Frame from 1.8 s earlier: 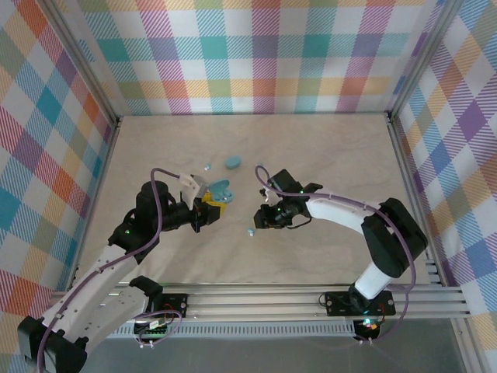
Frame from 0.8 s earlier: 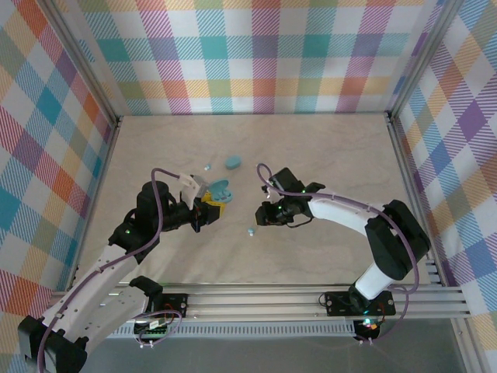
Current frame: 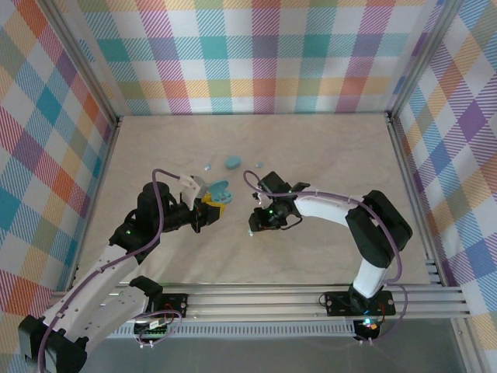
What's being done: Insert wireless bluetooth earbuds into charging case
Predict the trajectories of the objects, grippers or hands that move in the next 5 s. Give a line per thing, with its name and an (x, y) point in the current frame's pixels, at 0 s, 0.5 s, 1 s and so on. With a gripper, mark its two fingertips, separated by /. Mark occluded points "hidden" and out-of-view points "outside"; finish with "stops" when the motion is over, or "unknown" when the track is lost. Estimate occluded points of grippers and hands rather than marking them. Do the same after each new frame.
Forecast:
light blue charging case: (220, 193) (220, 193) (219, 192) (218, 191) (216, 190) (215, 190) (217, 190) (225, 188) (237, 184) (244, 182) (245, 182)
robot's left gripper: (219, 199)/(223, 204) (219, 199)/(223, 204) (218, 199)/(223, 204) (217, 198)/(222, 203) (215, 197)/(220, 202) (214, 198)/(218, 203) (215, 198)/(220, 203) (221, 193)/(226, 198) (236, 190)/(240, 195) (245, 186)/(249, 192) (247, 188)/(251, 193)
robot's right gripper: (254, 227)/(262, 226) (249, 228)/(257, 227) (250, 232)/(257, 230) (249, 232)/(258, 229) (248, 228)/(257, 225) (252, 229)/(256, 227) (262, 223)/(265, 222) (268, 199)/(271, 198) (269, 189)/(272, 188) (257, 178)/(260, 177) (247, 181)/(250, 180)

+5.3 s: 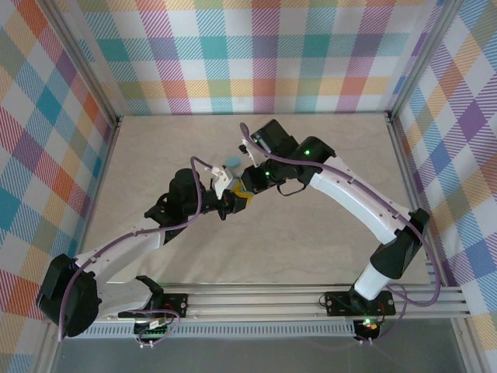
robot's left gripper: (248, 189)/(251, 194) (248, 189)/(251, 194) (247, 190)/(251, 196) (248, 190)/(251, 195) (247, 189)/(251, 195) (247, 188)/(250, 193) (246, 188)/(249, 193) (242, 187)/(246, 193) (243, 185)/(246, 191) (245, 182)/(249, 187) (247, 176)/(250, 182)
robot's right gripper: (248, 181)/(251, 179) (246, 183)/(250, 181) (245, 184)/(249, 182) (247, 181)/(250, 179) (244, 182)/(252, 178) (246, 177)/(254, 174) (245, 162)/(251, 160) (243, 174)/(250, 172) (252, 169)/(262, 170) (249, 167)/(258, 171) (245, 170)/(253, 176)

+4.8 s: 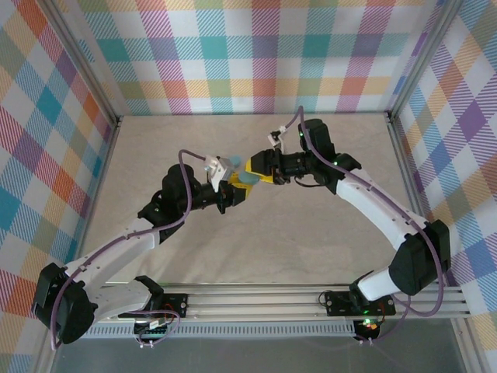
light blue charging case: (248, 177) (249, 173) (249, 173) (279, 167) (294, 182) (300, 184) (305, 186) stops
robot's left gripper: (246, 179)/(250, 185) (248, 175)/(251, 181) (245, 173)/(252, 183) (220, 178)/(237, 191) (202, 188)/(223, 194) (199, 187)/(220, 191) (197, 165)/(219, 171) (213, 151)/(227, 159) (226, 158)/(236, 163) (229, 157)/(241, 164) (234, 163)/(242, 170)
robot's right gripper: (246, 167)/(254, 172) (247, 173)/(253, 177) (248, 173)/(250, 177) (278, 165)/(282, 169) (293, 179)/(297, 183) (300, 185)/(306, 190) (308, 182)/(317, 188) (309, 173)/(318, 180) (304, 182)/(314, 188) (302, 176)/(312, 182) (300, 172)/(310, 178)

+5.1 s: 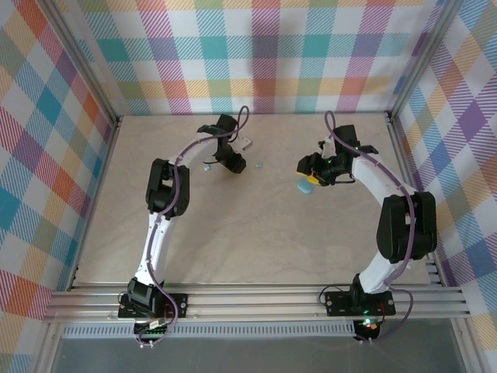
light blue charging case: hidden hidden (249, 182) (253, 179) (256, 178) (266, 161) (259, 138) (257, 134) (254, 130) stops
robot's left gripper: (234, 163)/(240, 169) (234, 178)/(240, 182) (248, 184)/(252, 189) (254, 180)/(259, 186) (253, 182)/(257, 188) (217, 144)/(229, 157) (241, 138)/(251, 150) (250, 132)/(255, 139) stops
robot's right gripper: (300, 172)/(310, 178) (286, 170)/(295, 176) (262, 179)/(270, 187) (256, 176)/(265, 183) (256, 181)/(258, 183) (270, 154)/(272, 158) (264, 132)/(264, 136) (261, 126)/(261, 131) (260, 125)/(260, 130) stops

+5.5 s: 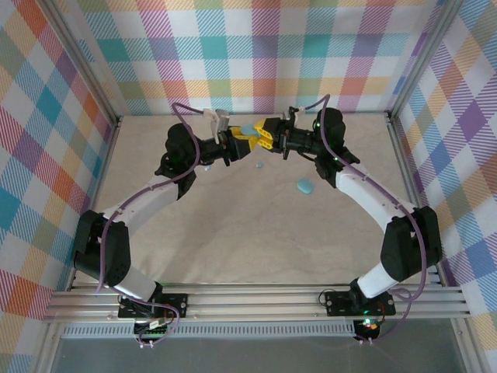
light blue charging case: (250, 131) (250, 133) (245, 139) (245, 145) stops
robot's left gripper: (252, 131)/(256, 137) (251, 133)/(255, 139) (246, 140)/(249, 147) (245, 147)/(247, 154) (245, 147)/(247, 155) (243, 146)/(246, 153) (244, 152)/(247, 159) stops
robot's right gripper: (256, 126)/(256, 131) (256, 121)/(257, 135) (263, 130)/(270, 129) (254, 151)/(258, 140) (250, 152)/(254, 144) (249, 147)/(254, 140) (257, 124)/(266, 121) (254, 146)/(260, 133) (248, 152)/(251, 142) (248, 155)/(250, 144) (249, 150)/(251, 143)

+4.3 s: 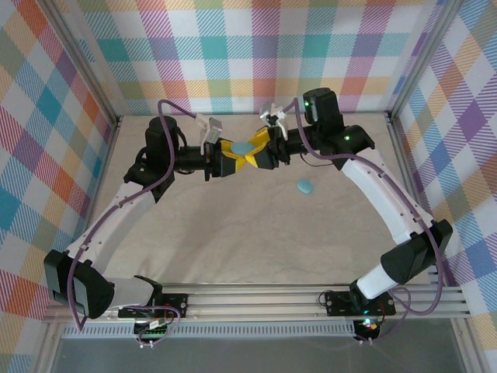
light blue charging case: (242, 148) (241, 148) (241, 146) (241, 147) (241, 146) (241, 145) (239, 145) (235, 150) (231, 155) (228, 160) (228, 163)
robot's left gripper: (244, 152)/(246, 159) (244, 152)/(246, 159) (244, 151)/(246, 158) (244, 149)/(246, 157) (244, 154)/(246, 161) (242, 152)/(245, 159) (239, 153)/(242, 159) (230, 162)/(235, 167) (229, 164)/(234, 170) (227, 167)/(232, 173) (227, 169)/(232, 175)
robot's right gripper: (247, 155)/(250, 142) (249, 152)/(251, 145) (249, 146)/(251, 141) (249, 140)/(252, 137) (252, 130)/(259, 128) (253, 126)/(260, 125) (265, 121)/(273, 121) (271, 146)/(279, 148) (265, 157)/(275, 160) (262, 161)/(270, 163) (262, 160)/(268, 162)

